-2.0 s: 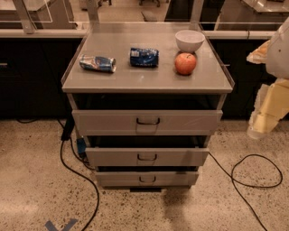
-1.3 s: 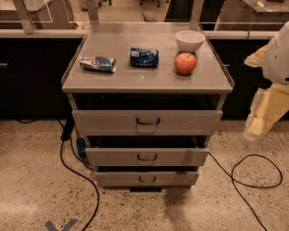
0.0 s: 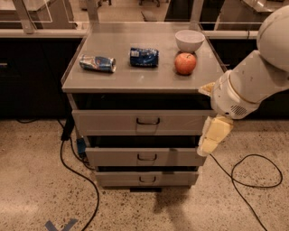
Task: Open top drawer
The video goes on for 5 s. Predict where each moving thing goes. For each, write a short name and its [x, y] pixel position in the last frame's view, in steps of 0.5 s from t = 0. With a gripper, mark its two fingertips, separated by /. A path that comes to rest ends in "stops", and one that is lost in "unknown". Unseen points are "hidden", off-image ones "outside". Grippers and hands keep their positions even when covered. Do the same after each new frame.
robot gripper with yellow fingers: [199, 90]/[202, 154] [193, 92]/[196, 155] [179, 95]/[182, 155] [165, 100]/[166, 157] [154, 104]/[156, 159] [149, 106]/[152, 160] [142, 111]/[145, 162] [141, 112]/[145, 163] [139, 114]/[144, 163] [132, 117]/[139, 163] [131, 120]/[139, 164]

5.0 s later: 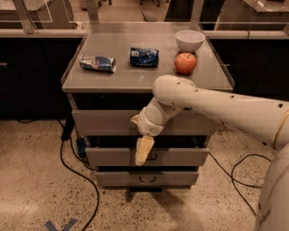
gray drawer with black handle: [147, 121] [147, 121] [147, 121] [147, 121] [147, 121] [147, 121] [147, 121] [147, 123] [147, 126] stops
robot gripper with yellow fingers: [131, 120]/[139, 164] [134, 119]/[142, 163] [138, 118]/[145, 162] [140, 118]/[147, 162] [143, 119]/[149, 162] [141, 120]/[147, 163] [140, 120]/[144, 162] [140, 126]/[142, 155] [141, 131]/[141, 148] [141, 135]/[139, 144] [141, 135]/[139, 145]

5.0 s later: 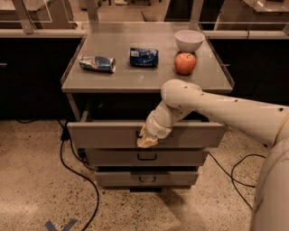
gray drawer with black handle: [147, 128] [147, 130] [147, 131] [147, 132] [147, 133] [147, 133] [148, 134] [148, 135] [148, 136] [148, 138] [148, 140]
robot gripper with yellow fingers: [141, 135]/[139, 145] [141, 138]/[139, 147] [140, 139]/[139, 148] [141, 141]/[139, 150] [141, 142]/[139, 152] [141, 143]/[139, 153] [141, 145]/[140, 154] [141, 147]/[140, 156] [142, 149]/[140, 158] [142, 153]/[141, 160] [143, 157]/[142, 164]

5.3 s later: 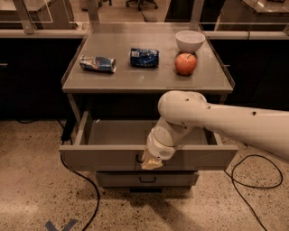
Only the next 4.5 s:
robot gripper with yellow fingers: [143, 160]/[143, 166] [143, 160]/[143, 167] [143, 161]/[143, 168] [143, 163]/[143, 170] [143, 163]/[143, 170] [143, 164]/[143, 171] [144, 165]/[143, 171] [144, 164]/[145, 174] [144, 156]/[149, 185] [144, 148]/[152, 196]

